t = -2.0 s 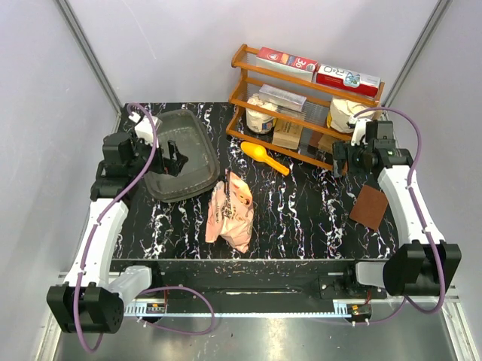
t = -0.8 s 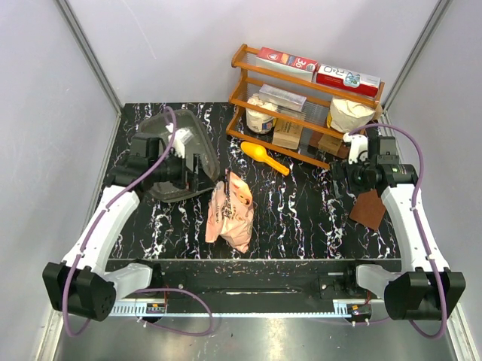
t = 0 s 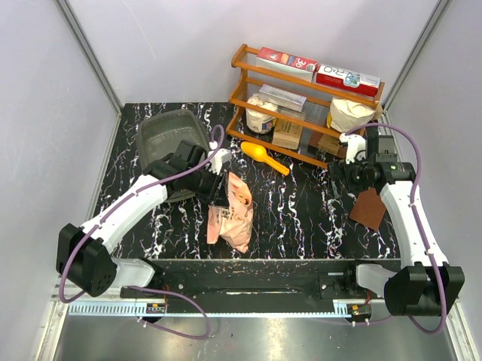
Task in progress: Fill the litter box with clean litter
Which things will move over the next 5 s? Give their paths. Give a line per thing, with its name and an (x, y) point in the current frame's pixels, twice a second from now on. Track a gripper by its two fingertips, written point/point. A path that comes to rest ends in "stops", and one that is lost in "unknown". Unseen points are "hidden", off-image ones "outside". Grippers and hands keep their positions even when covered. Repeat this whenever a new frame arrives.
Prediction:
pink cat litter bag: (231, 212) (221, 211) (213, 208) (212, 208) (211, 208) (208, 208) (206, 206) stops
black bag clip: (227, 186) (223, 184) (223, 182) (224, 181) (223, 183) (221, 185) (220, 185) (220, 185) (220, 185) (220, 185) (244, 170)
robot's left gripper: (225, 204)/(228, 205) (215, 198)/(215, 198) (203, 194)/(211, 206) (199, 202)/(204, 208) (203, 204)/(203, 204) (194, 200)/(194, 200) (179, 168)/(194, 186) (164, 180)/(184, 182) (163, 184)/(182, 185) (163, 184)/(181, 184) (167, 182)/(184, 183)
robot's right gripper: (329, 191)/(353, 184) (319, 188)/(338, 175) (310, 169)/(327, 157) (280, 170)/(289, 151) (272, 177)/(278, 156) (265, 179)/(268, 157) (243, 178)/(242, 156) (228, 182)/(225, 166) (221, 184)/(219, 174) (219, 179)/(219, 179) (231, 164)/(231, 164)

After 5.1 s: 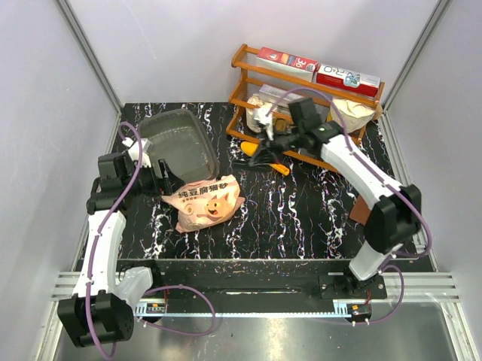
black bag clip: (251, 165) (280, 215) (283, 215) stops
robot's left gripper: (166, 182)/(183, 182) (158, 205)/(172, 191) (170, 201)/(178, 186) (184, 183)/(185, 182) (186, 178)/(186, 178) (185, 182)/(186, 183) (177, 169)/(186, 181) (198, 175)/(199, 176) (194, 180)/(194, 180) stops
robot's right gripper: (250, 162)/(250, 162) (281, 209)/(281, 208) (287, 211)/(296, 207) (280, 183)/(288, 173) (235, 169)/(239, 154) (211, 173)/(211, 167) (208, 164)/(208, 164) (209, 165)/(209, 165) (218, 160)/(234, 143) (218, 177)/(234, 163) (219, 176)/(241, 165)

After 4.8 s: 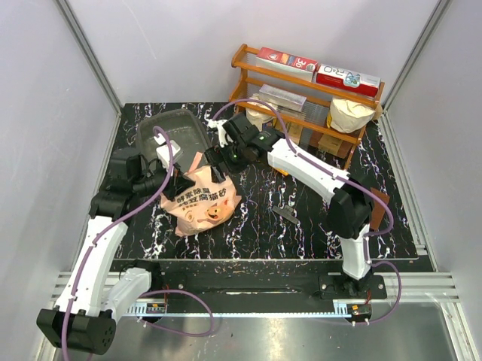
robot's right gripper: (214, 181)/(234, 169) (230, 168)/(252, 156) (219, 167)/(239, 154) (214, 181)/(233, 168) (232, 175)/(254, 163) (236, 177)/(257, 164) (225, 172)/(245, 158) (211, 185)/(228, 172) (231, 171)/(251, 157) (235, 169)/(250, 150) (237, 169)/(246, 146)

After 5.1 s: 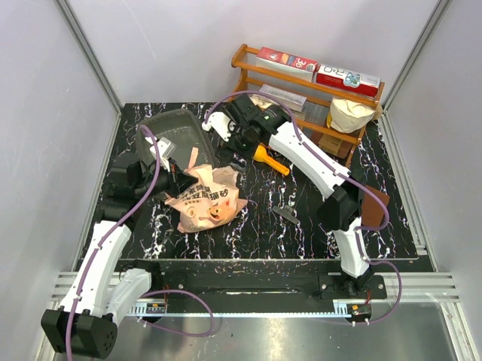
yellow plastic scoop: (263, 156) (263, 156) (263, 156) (263, 156) (263, 156) (263, 156) (263, 160) (258, 155) (241, 128) (238, 134) (238, 141)
robot's left gripper: (197, 178)/(197, 178) (197, 177)/(197, 177) (197, 177)/(197, 177) (197, 176)/(197, 176) (189, 162)/(201, 171) (174, 143)/(194, 158) (170, 139)/(190, 155) (172, 135)/(191, 153) (199, 127)/(212, 155) (226, 126)/(231, 146) (234, 129)/(235, 133)
robot's right gripper: (236, 168)/(246, 145) (222, 159)/(236, 139) (224, 180)/(243, 164) (241, 174)/(262, 161) (244, 155)/(257, 138) (274, 175)/(284, 158) (276, 174)/(283, 164) (284, 174)/(285, 173) (263, 150)/(264, 148) (258, 158)/(259, 157) (257, 163)/(258, 162)

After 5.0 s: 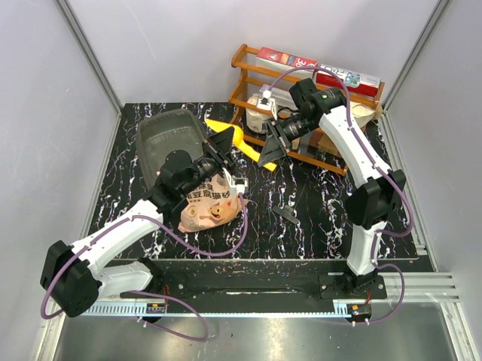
yellow plastic scoop: (238, 141) (242, 142) (232, 144) (231, 146) (233, 146) (236, 144) (236, 144) (239, 143) (242, 141) (237, 148) (234, 159)
robot's left gripper: (234, 130)/(234, 132) (224, 129)/(224, 129) (218, 133)/(218, 133) (219, 139)/(219, 139) (224, 138)/(224, 138) (228, 135)/(228, 135) (229, 136)/(229, 136) (195, 139)/(211, 159) (189, 162)/(198, 174) (195, 171)/(195, 171) (197, 172)/(197, 172)
robot's right gripper: (258, 164)/(258, 163) (263, 142)/(268, 133) (266, 104)/(279, 92) (250, 127)/(259, 117) (247, 132)/(254, 124) (248, 133)/(253, 128) (248, 134)/(251, 131) (256, 125)/(259, 123) (255, 130)/(258, 128) (247, 133)/(251, 130) (241, 146)/(245, 143)

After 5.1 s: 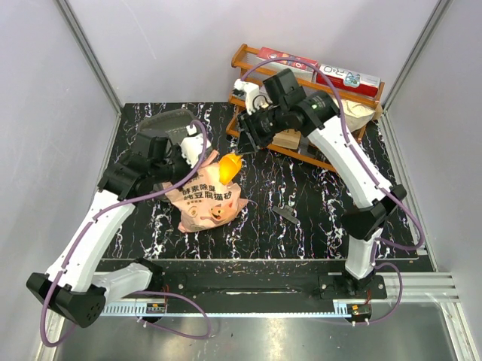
yellow plastic scoop: (233, 162) (233, 156) (234, 161) (232, 164) (231, 167) (232, 167) (236, 158) (240, 160) (240, 144) (221, 129) (195, 120)
robot's left gripper: (197, 174)/(197, 174) (195, 177)/(195, 177) (196, 179)/(196, 179) (195, 175)/(195, 175) (200, 174)/(200, 174) (200, 173)/(200, 173) (196, 172)/(196, 172) (196, 172)/(196, 172) (192, 176)/(192, 176) (190, 180)/(190, 180) (189, 185)/(189, 185)
robot's right gripper: (237, 152)/(241, 149) (237, 147)/(241, 144) (239, 155)/(244, 151) (234, 160)/(239, 158) (228, 166)/(234, 164) (228, 166)/(232, 167) (243, 146)/(245, 149) (251, 149)/(251, 154) (262, 134)/(261, 138) (238, 106)/(239, 109) (204, 111)/(208, 111)

